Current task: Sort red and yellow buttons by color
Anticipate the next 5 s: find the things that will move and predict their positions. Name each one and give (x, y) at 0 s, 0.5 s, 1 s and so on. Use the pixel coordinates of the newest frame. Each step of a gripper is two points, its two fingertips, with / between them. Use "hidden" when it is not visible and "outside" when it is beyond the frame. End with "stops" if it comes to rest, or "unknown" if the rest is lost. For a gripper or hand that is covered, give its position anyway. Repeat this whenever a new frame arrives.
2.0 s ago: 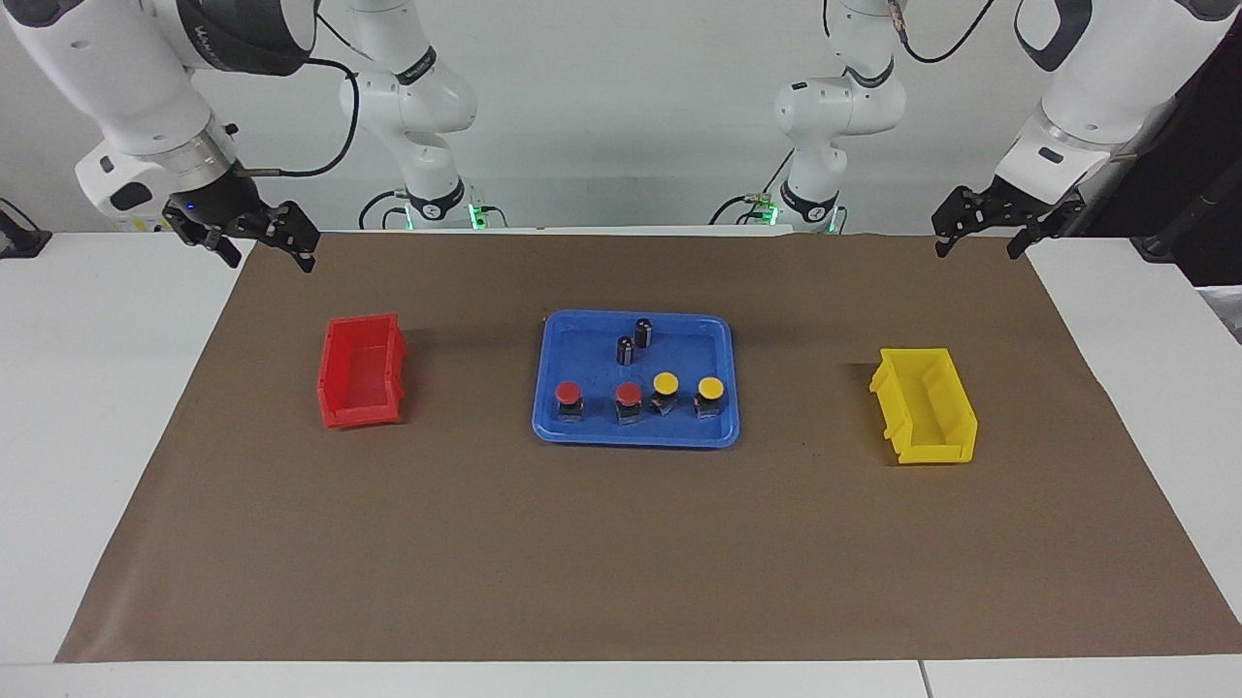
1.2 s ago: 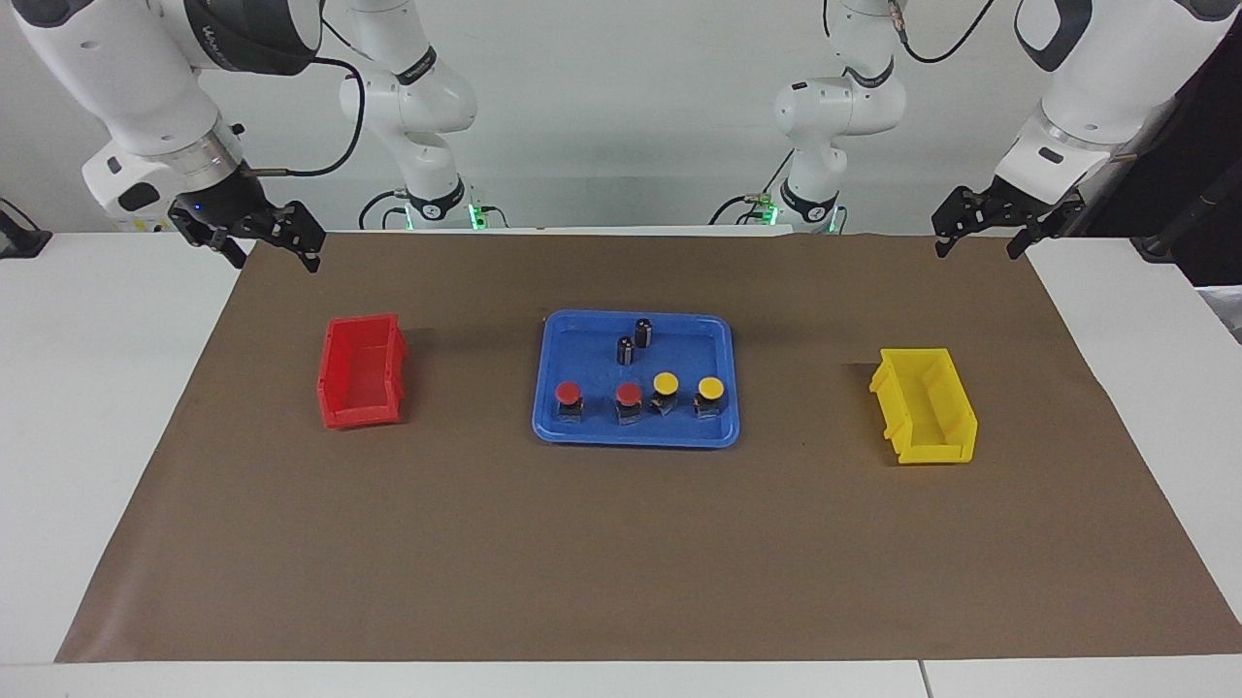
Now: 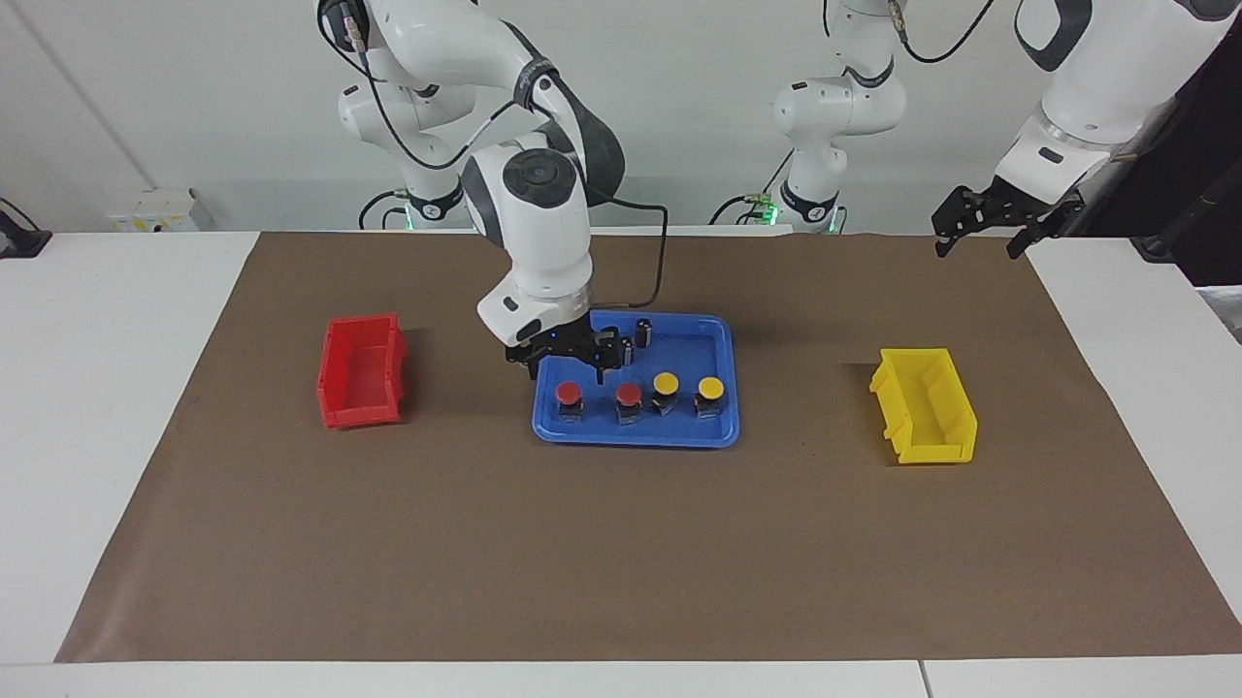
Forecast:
red push button: (569, 401) (569, 401) (569, 401) (568, 402) (526, 390) (404, 352) (346, 343) (356, 345) (364, 347) stops
yellow push button: (708, 396) (708, 396) (708, 396) (708, 396) (708, 396) (708, 396) (709, 396) (710, 397) (743, 374) (882, 340) (949, 358)
robot's left gripper: (945, 251)/(1012, 252) (945, 251)/(1012, 252) (944, 251)/(1011, 252) (942, 251)/(1009, 252) (859, 301)/(917, 292) (709, 379)/(746, 366) (696, 395)/(730, 381) (697, 392)/(723, 382) (711, 375)/(731, 366) (877, 332)/(900, 324) (954, 349)/(976, 344)
robot's right gripper: (537, 379)/(598, 383) (539, 397)/(594, 401) (547, 394)/(590, 397) (555, 396)/(578, 398) (539, 390)/(564, 391) (377, 338)/(404, 338) (323, 339)/(348, 336) (337, 336)/(361, 332) (352, 344)/(375, 341) (350, 346)/(379, 342) (325, 335)/(361, 329)

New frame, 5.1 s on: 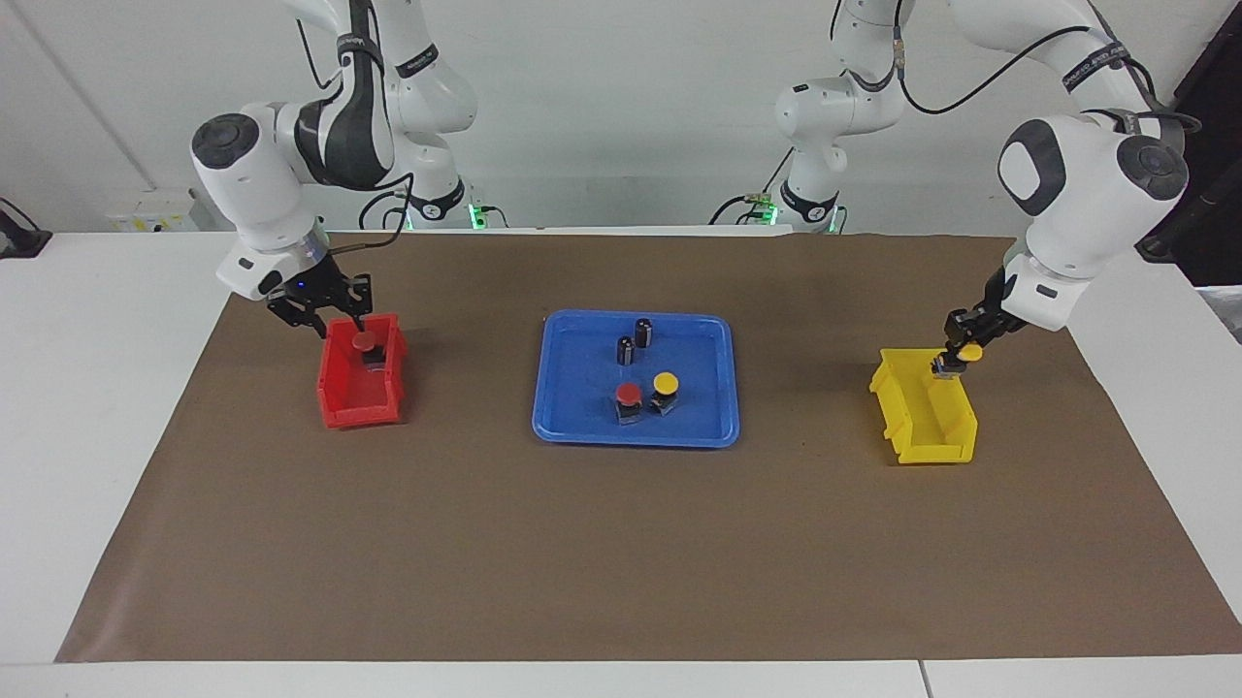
red push button: (629, 401) (629, 401) (629, 401) (629, 401) (627, 403) (625, 407) (490, 389) (366, 362) (349, 367) (356, 373) (363, 378)
yellow push button: (957, 361) (931, 380) (922, 381) stops
robot's left gripper: (953, 352)/(975, 347) (928, 369)/(949, 364) (915, 374)/(936, 369) (909, 376)/(938, 370) (926, 350)/(978, 340) (957, 273)/(1021, 272) (930, 285)/(995, 285) (738, 348)/(796, 345) (636, 376)/(690, 375) (636, 384)/(688, 381) (648, 391)/(671, 388)
robot's right gripper: (323, 332)/(360, 326) (493, 350)/(534, 348) (597, 396)/(636, 397) (605, 396)/(642, 397) (609, 395)/(645, 395) (611, 400)/(635, 400) (492, 389)/(520, 391) (339, 348)/(367, 346) (330, 361)/(355, 358) (339, 367)/(364, 364) (347, 373)/(371, 370)

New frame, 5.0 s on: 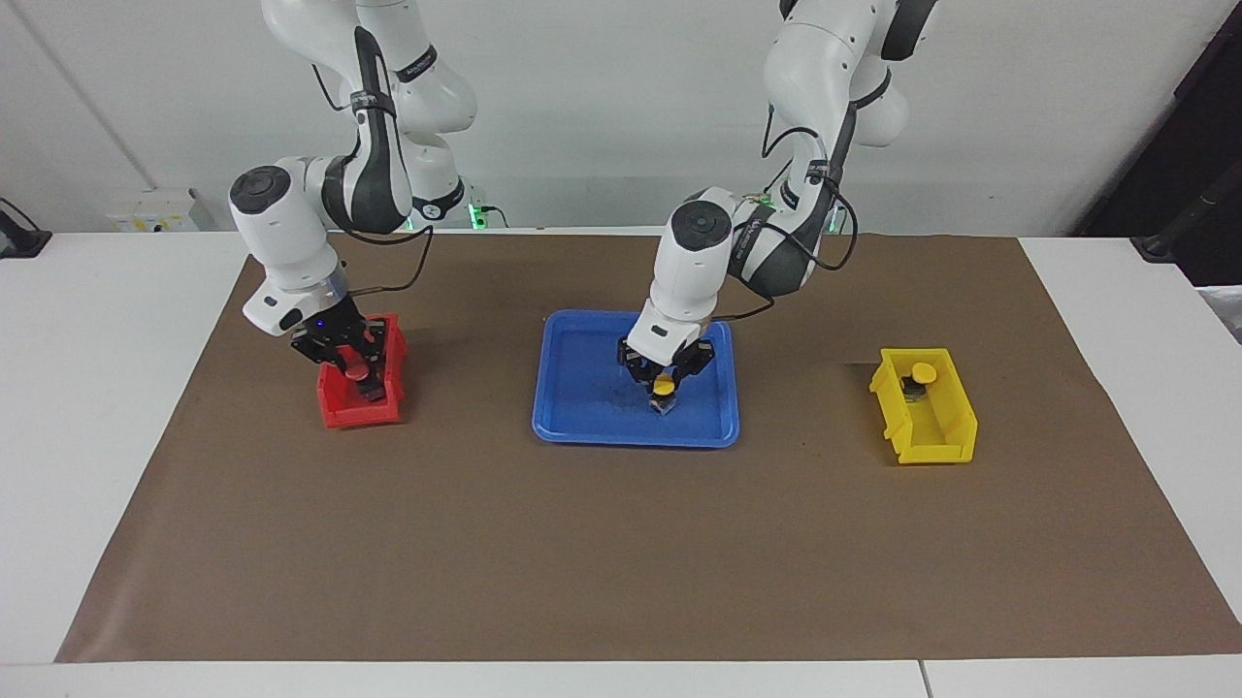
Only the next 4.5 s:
yellow push button: (664, 394) (749, 365) (923, 374) (933, 395) (931, 415) stops
robot's left gripper: (648, 391)/(671, 388) (736, 360)/(760, 354) (927, 360)/(951, 356) (929, 391)/(951, 387) (924, 409)/(945, 405) (917, 415)/(939, 411) (920, 417)/(950, 410) (922, 412)/(972, 402) (931, 362)/(990, 359) (903, 282)/(970, 284)
robot's right gripper: (347, 373)/(371, 370) (342, 374)/(378, 369) (301, 343)/(357, 334) (256, 262)/(325, 262) (215, 255)/(282, 261) (222, 259)/(289, 264) stops

